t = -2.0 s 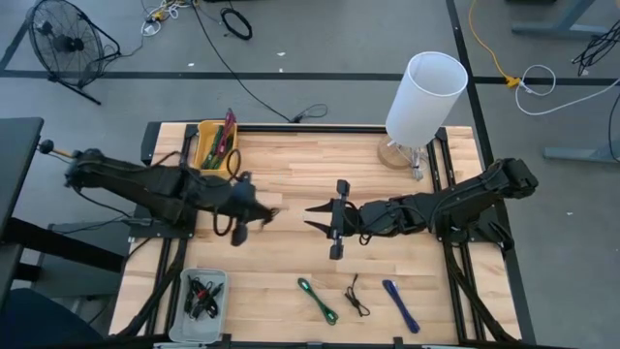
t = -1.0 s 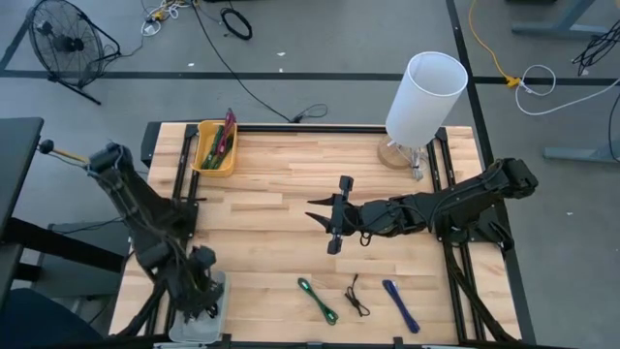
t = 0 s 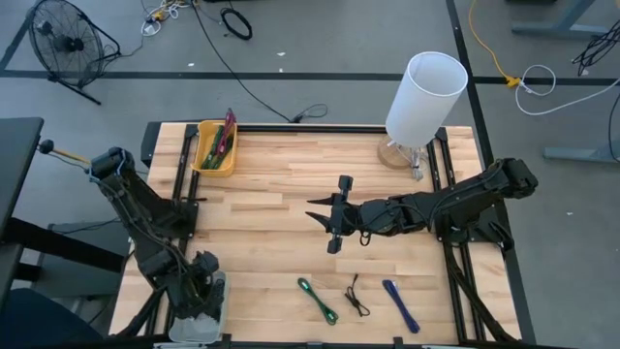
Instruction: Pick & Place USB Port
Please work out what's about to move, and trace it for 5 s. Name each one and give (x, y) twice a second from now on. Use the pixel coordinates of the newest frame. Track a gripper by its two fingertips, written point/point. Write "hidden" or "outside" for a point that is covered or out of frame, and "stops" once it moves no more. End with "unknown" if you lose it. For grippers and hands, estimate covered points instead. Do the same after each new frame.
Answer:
blue USB cable: (401, 305) (401, 305) (401, 305) (401, 305) (401, 305) (401, 305) (401, 305) (406, 302) hidden (333, 209) (310, 199)
robot's left gripper: (202, 292)/(210, 299) (269, 242)/(271, 255) (305, 208)/(305, 221) (303, 199)/(304, 212) (303, 195)/(303, 208) (303, 195)/(304, 208) (303, 195)/(303, 208) (303, 195)/(303, 208) (303, 195)/(304, 207) (310, 194)/(312, 207) (311, 193)/(313, 206)
robot's right gripper: (306, 211)/(307, 202) (306, 211)/(307, 202) (305, 211)/(307, 201) (327, 251)/(329, 242) (374, 288)/(379, 283) (396, 302)/(402, 297) (397, 300)/(403, 295) (399, 299)/(400, 297) (384, 269)/(385, 269) (334, 211)/(334, 211) (309, 200)/(309, 199)

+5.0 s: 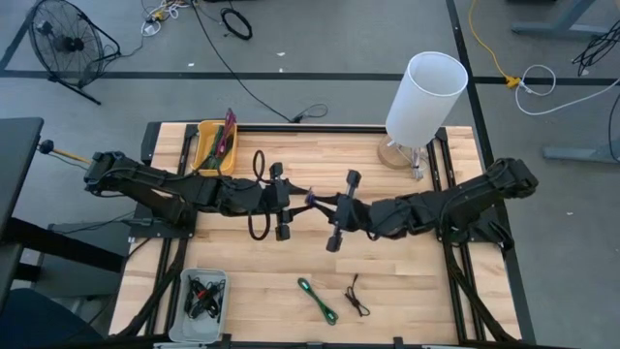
blue USB cable: (310, 199) (306, 197) (300, 193) hidden hidden (217, 133) (220, 135) (223, 140) (224, 146) hidden hidden
robot's left gripper: (311, 193)/(313, 206) (312, 200)/(312, 202) (309, 196)/(310, 197) (256, 178)/(257, 180) (213, 139)/(215, 140) (214, 136)/(215, 136) (218, 144)/(219, 144) (221, 145)/(222, 145) (218, 140)/(226, 144) (238, 136)/(245, 142) (256, 178)/(252, 189)
robot's right gripper: (309, 200)/(309, 199) (301, 196)/(302, 192) (302, 197)/(303, 191) (314, 188)/(317, 181) (314, 189)/(317, 181) stops

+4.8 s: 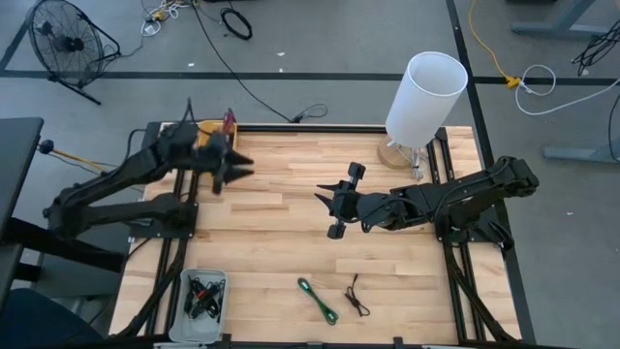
black USB cable: (356, 297) (356, 297) (356, 297) hidden hidden hidden hidden (352, 280) (330, 252) (308, 224) (297, 214)
robot's left gripper: (254, 161)/(254, 171) (278, 207)/(275, 222) (291, 211)/(289, 226) stops
robot's right gripper: (315, 193)/(317, 186) (315, 194)/(317, 186) (315, 232)/(315, 225) (339, 292)/(340, 285) (353, 304)/(356, 299) (355, 305)/(357, 300) (357, 304)/(358, 304) (356, 301)/(356, 301) (334, 254)/(334, 254) (310, 227)/(310, 227) (296, 228)/(296, 228)

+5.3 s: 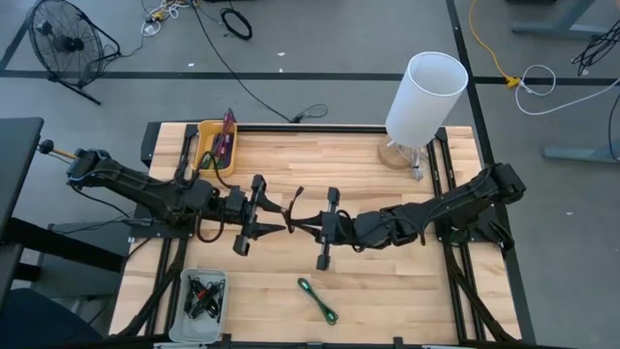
black USB cable: (290, 213) (290, 213) (283, 214) (244, 247) (203, 297) (200, 304) stops
robot's left gripper: (289, 212)/(286, 227) (288, 217)/(287, 219) (285, 216)/(285, 218) (246, 248)/(246, 249) (209, 295)/(209, 296) (200, 301)/(201, 302) (198, 300)/(204, 309) (247, 262)/(249, 275) (292, 224)/(289, 240) stops
robot's right gripper: (292, 223)/(292, 223) (291, 224)/(291, 224) (293, 234)/(294, 224) (299, 234)/(301, 223) (300, 234)/(302, 224) (300, 233)/(302, 223) (300, 232)/(302, 222) (300, 232)/(302, 222) (300, 232)/(302, 222) (309, 267)/(309, 258) (320, 306)/(323, 299)

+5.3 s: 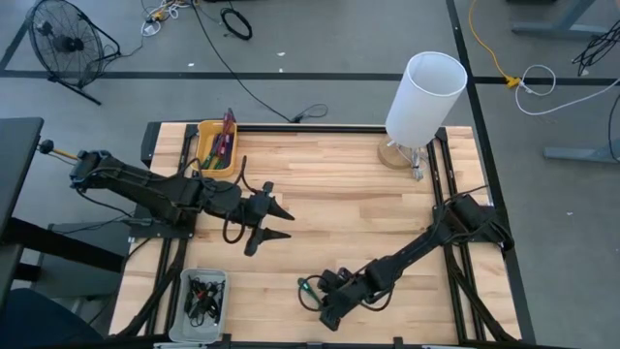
green USB cable: (318, 302) (316, 286) (314, 271) (308, 248) (297, 226) (289, 223) (288, 224) (288, 222) (285, 212) (260, 172) (217, 151)
robot's left gripper: (294, 220)/(290, 236) (294, 220)/(290, 236) (294, 220)/(290, 236) (294, 220)/(290, 236) (298, 216)/(294, 233) (298, 220)/(293, 235) (298, 220)/(293, 233) (297, 219)/(297, 222) (298, 215)/(298, 217) (272, 160)/(273, 162) (227, 128)/(229, 129)
robot's right gripper: (319, 307)/(322, 301) (320, 305)/(323, 299) (320, 306)/(320, 306) (321, 240)/(321, 240) (301, 232)/(301, 232) (295, 227)/(295, 227) (295, 229)/(295, 229) (294, 230)/(294, 229) (295, 231)/(297, 225) (298, 234)/(303, 221) (300, 242)/(304, 229)

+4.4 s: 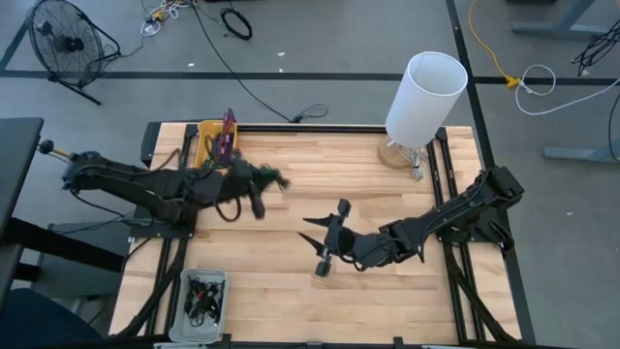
green USB cable: (271, 177) (217, 151) stops
robot's left gripper: (282, 175)/(283, 177) (229, 130)/(231, 131) (220, 126)/(222, 127) (219, 141)/(222, 142) (217, 135)/(227, 140) (252, 142)/(255, 151) (255, 177)/(253, 188) (252, 187)/(251, 198) (252, 186)/(252, 196) (252, 185)/(252, 195) (242, 179)/(242, 191)
robot's right gripper: (298, 231)/(303, 218) (300, 241)/(304, 228) (300, 241)/(304, 229) (300, 241)/(304, 229) (301, 241)/(305, 229) (303, 224)/(307, 212) (336, 195)/(341, 185) (371, 196)/(374, 186) (375, 197)/(378, 188) (374, 197)/(377, 189) (385, 189)/(388, 181)

